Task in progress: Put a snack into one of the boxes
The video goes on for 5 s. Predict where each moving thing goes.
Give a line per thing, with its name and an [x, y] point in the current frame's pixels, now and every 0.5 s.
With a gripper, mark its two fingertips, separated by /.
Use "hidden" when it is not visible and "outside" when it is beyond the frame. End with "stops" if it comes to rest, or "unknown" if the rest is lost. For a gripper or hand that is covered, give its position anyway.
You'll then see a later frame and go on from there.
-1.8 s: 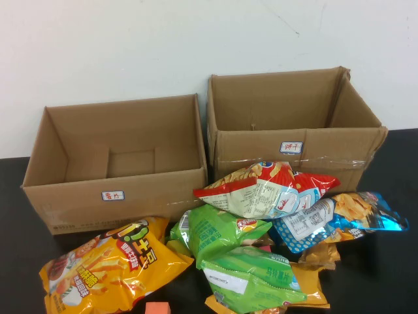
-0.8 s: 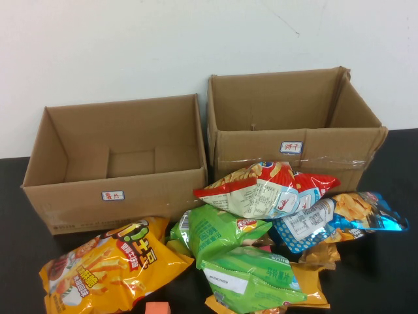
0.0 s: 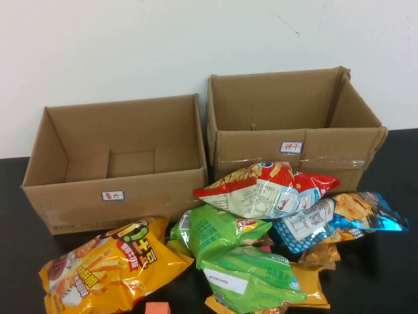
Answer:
large yellow chip bag: [111, 270] [111, 270] [111, 270] [111, 270] [111, 270] [111, 270] [113, 270] [114, 259] [115, 237] [97, 116] [103, 107]
left gripper: outside outside outside outside [105, 302]/[75, 262] [131, 292]/[104, 254] [133, 276]/[116, 255] [133, 258]/[118, 242] [127, 234]/[111, 216] [89, 156]/[74, 111] [115, 122]/[102, 105]

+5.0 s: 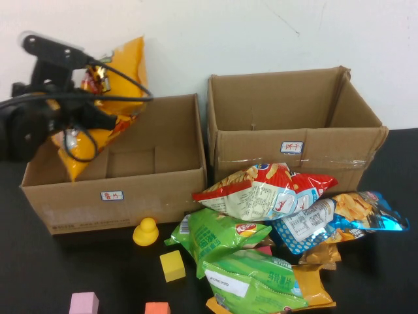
large yellow chip bag: [103, 107] [118, 125] [134, 143] [144, 154] stops
small orange snack packet: [307, 287] [307, 287] [307, 287] [307, 287] [307, 287] [307, 287] [307, 287] [307, 287] [308, 287] [320, 272] [328, 159]
right gripper: outside outside outside outside outside outside [316, 298]/[320, 271] [302, 293]/[307, 268] [304, 290]/[303, 274] [306, 276]/[306, 265] [313, 169]/[312, 157]

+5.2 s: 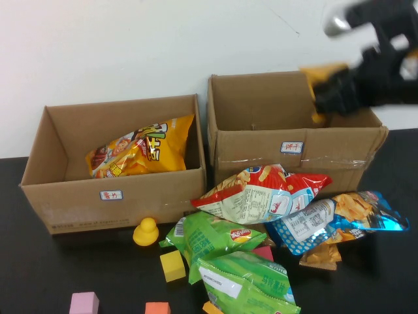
small orange snack packet: [329, 92] [265, 124] hidden hidden hidden hidden hidden hidden hidden hidden hidden
right gripper: [317, 103]/[315, 91] [265, 100]/[269, 79] [316, 38]/[315, 23] outside outside outside outside outside outside outside outside

